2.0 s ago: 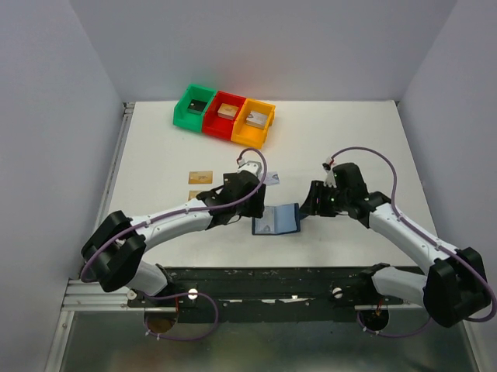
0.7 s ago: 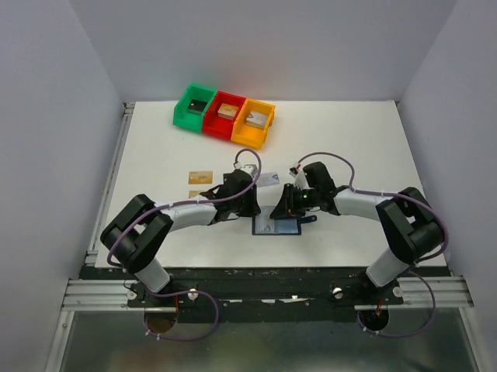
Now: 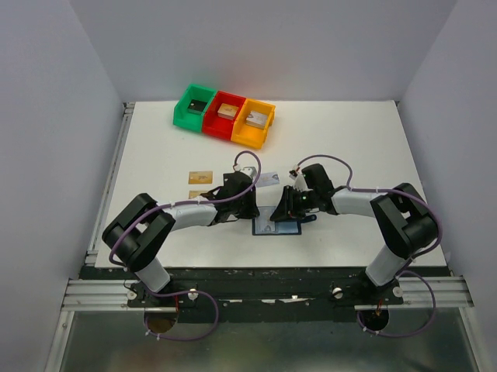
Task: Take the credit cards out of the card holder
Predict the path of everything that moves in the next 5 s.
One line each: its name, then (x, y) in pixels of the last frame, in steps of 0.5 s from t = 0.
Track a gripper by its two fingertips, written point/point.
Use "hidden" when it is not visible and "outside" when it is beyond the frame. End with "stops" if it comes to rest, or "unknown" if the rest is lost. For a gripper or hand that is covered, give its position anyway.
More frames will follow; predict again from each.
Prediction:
robot's right gripper: (271, 218)/(275, 220) (269, 219)/(273, 220) (268, 218)/(272, 220) (267, 218)/(270, 220) (265, 218)/(268, 220) (263, 219)/(266, 221) (261, 217)/(264, 220) (261, 218)/(264, 220) (262, 217)/(264, 219) (264, 219)/(267, 221) (266, 220)/(269, 221)

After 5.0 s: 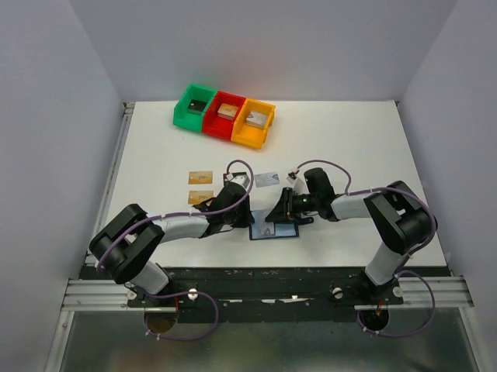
silver credit card: (266, 223) (268, 223) (271, 223) (273, 222) (279, 220) (287, 216) (283, 209) (274, 224) (270, 233) (271, 232) (269, 223)
robot's left gripper: (254, 220)/(254, 220) (254, 220)/(254, 220) (255, 220)/(255, 220) (255, 220)/(255, 220) (255, 220)/(255, 220) (245, 225)/(249, 226) (244, 196)/(257, 200) (257, 201)/(259, 210) (258, 212)/(259, 217) (263, 227)/(263, 227) (261, 219)/(261, 219)
robot's right gripper: (266, 220)/(269, 221) (269, 220)/(271, 222) (272, 219)/(274, 220) (275, 218)/(275, 219) (279, 219)/(279, 219) (290, 217)/(290, 217) (282, 211)/(282, 211) (275, 232)/(275, 232) (271, 231)/(271, 231) (271, 231)/(271, 231) (279, 210)/(285, 203)

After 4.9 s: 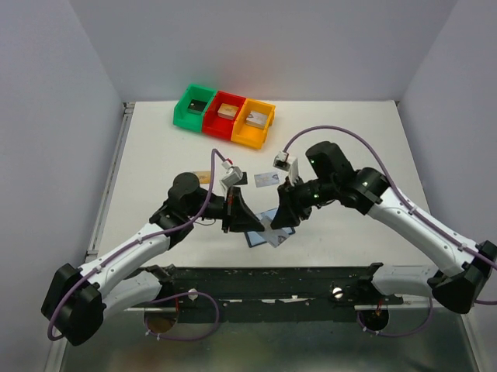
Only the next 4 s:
silver credit card: (273, 232) (260, 200) (259, 189) (262, 187) (274, 195) (274, 198) (270, 198) stops
robot's left gripper: (265, 226)/(265, 226) (248, 195)/(248, 195) (247, 190)/(247, 190) (249, 187)/(250, 192) (214, 178)/(228, 179) (214, 196)/(230, 193) (217, 198)/(233, 194) (217, 199)/(234, 195) (207, 201)/(227, 193)
robot's right gripper: (272, 224)/(277, 217) (280, 198)/(287, 193) (271, 197)/(273, 194) (270, 195)/(270, 195) (284, 193)/(284, 193) (279, 197)/(279, 197) (276, 198)/(276, 198) (279, 199)/(285, 202) (300, 181)/(309, 182)

